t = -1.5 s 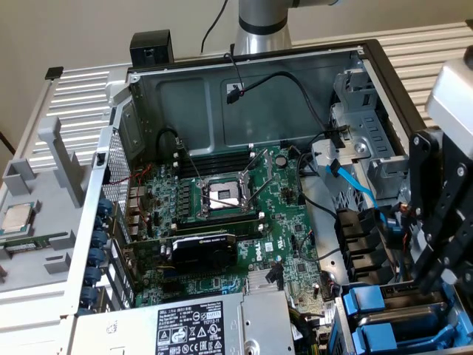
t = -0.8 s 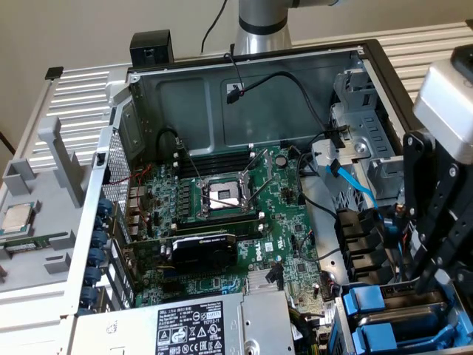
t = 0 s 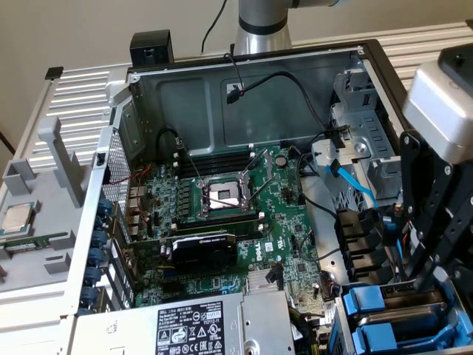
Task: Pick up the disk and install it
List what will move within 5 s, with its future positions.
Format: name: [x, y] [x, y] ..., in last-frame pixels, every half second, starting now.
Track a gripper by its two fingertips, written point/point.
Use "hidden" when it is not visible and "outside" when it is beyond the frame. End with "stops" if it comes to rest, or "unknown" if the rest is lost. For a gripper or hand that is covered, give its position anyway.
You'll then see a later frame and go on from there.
black two-finger gripper: [408, 277]/[418, 291] [408, 276]/[417, 288] [407, 274]/[416, 286] [407, 272]/[415, 284] [406, 267]/[414, 278] [406, 263]/[413, 274] [405, 262]/[413, 273] [406, 262]/[412, 272] [406, 262]/[412, 273] [407, 264]/[413, 275] [407, 266]/[413, 277]

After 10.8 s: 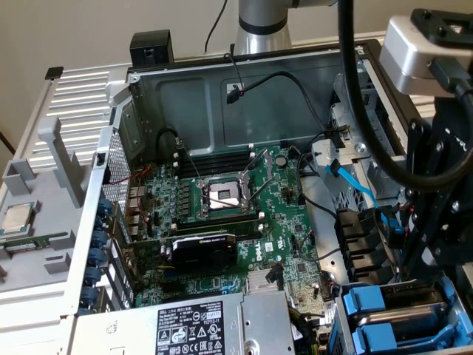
black two-finger gripper: [405, 267]/[411, 278] [404, 271]/[410, 282] [404, 274]/[409, 285] [403, 273]/[407, 284] [401, 273]/[406, 284] [401, 275]/[406, 286] stops

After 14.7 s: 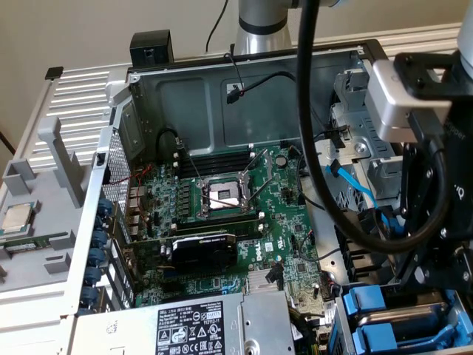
black two-finger gripper: [400, 285]/[404, 296] [399, 285]/[403, 296] [399, 285]/[403, 297] [399, 286]/[403, 297] [399, 286]/[403, 297] [398, 286]/[402, 297] [397, 278]/[406, 303] [399, 270]/[409, 298] [403, 260]/[413, 288] [410, 254]/[417, 275] [418, 254]/[423, 266]

